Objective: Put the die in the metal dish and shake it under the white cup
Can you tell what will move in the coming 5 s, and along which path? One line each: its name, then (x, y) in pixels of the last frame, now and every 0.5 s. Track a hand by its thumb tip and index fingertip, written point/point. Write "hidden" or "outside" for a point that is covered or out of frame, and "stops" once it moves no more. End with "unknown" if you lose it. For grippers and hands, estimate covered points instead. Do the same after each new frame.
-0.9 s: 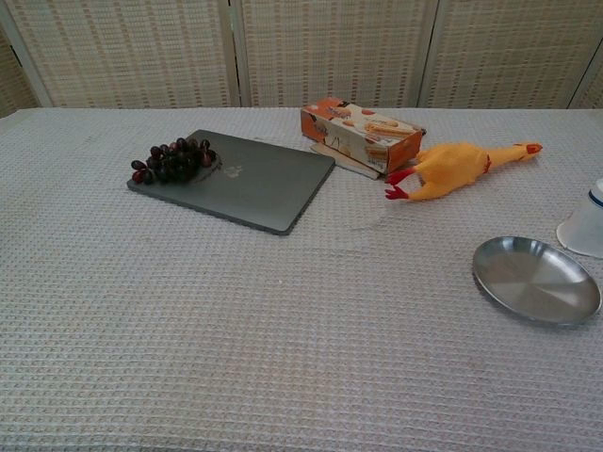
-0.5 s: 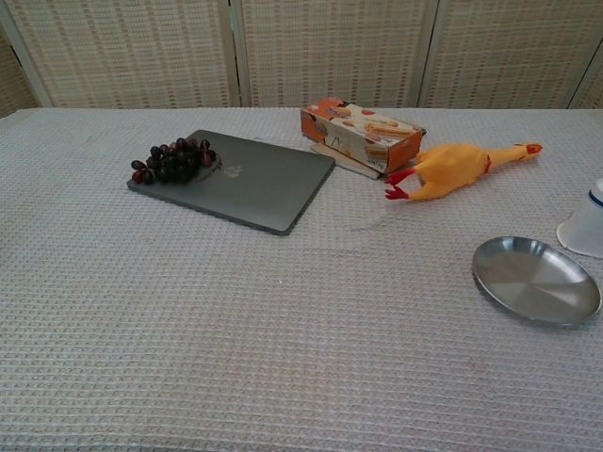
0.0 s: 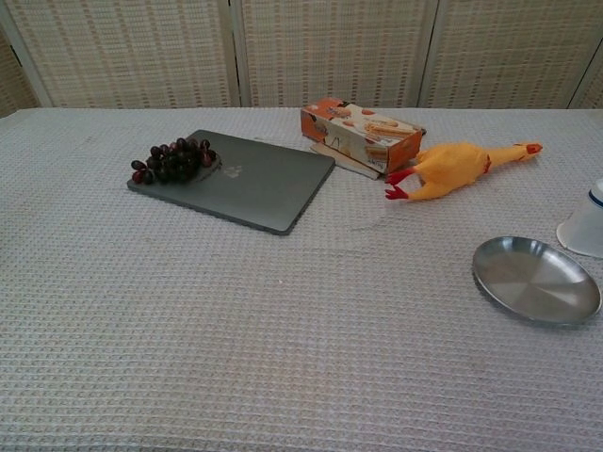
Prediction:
white die: hidden hidden hidden hidden hidden hidden (545, 271) (531, 295) stops
right robot hand: outside outside outside outside outside (601, 278)/(601, 264) (570, 279)/(561, 265) (564, 292)/(501, 219) (601, 212)/(574, 130) (601, 217)/(576, 158) (601, 225)/(584, 187)

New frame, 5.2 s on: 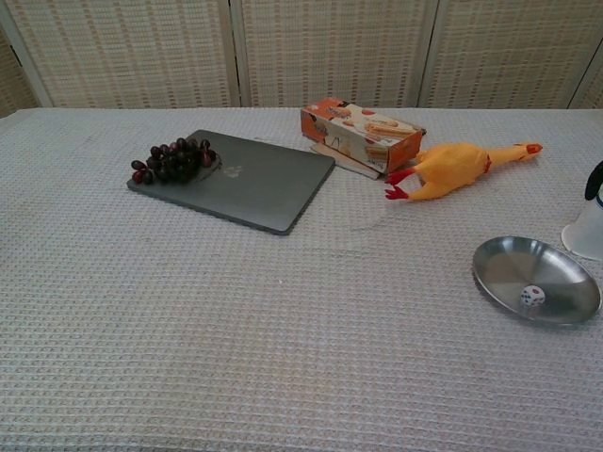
white die: (532, 296) (532, 296) (532, 296) (532, 296) hidden (516, 269) hidden hidden hidden hidden (527, 274)
white paper cup with blue stripe: (595, 227) (593, 223) (584, 203) (562, 253) (546, 270) (539, 242) (557, 264) (546, 252) (553, 263) (553, 236) (591, 215)
right robot hand: (601, 229)/(588, 199) (601, 225)/(586, 198) (601, 204)/(581, 175) (592, 257)/(548, 226) (563, 277)/(522, 247) (553, 249)/(520, 219) (574, 270)/(536, 241) (559, 260)/(525, 231) (567, 272)/(529, 243) (563, 244)/(537, 214) (596, 217)/(588, 188)

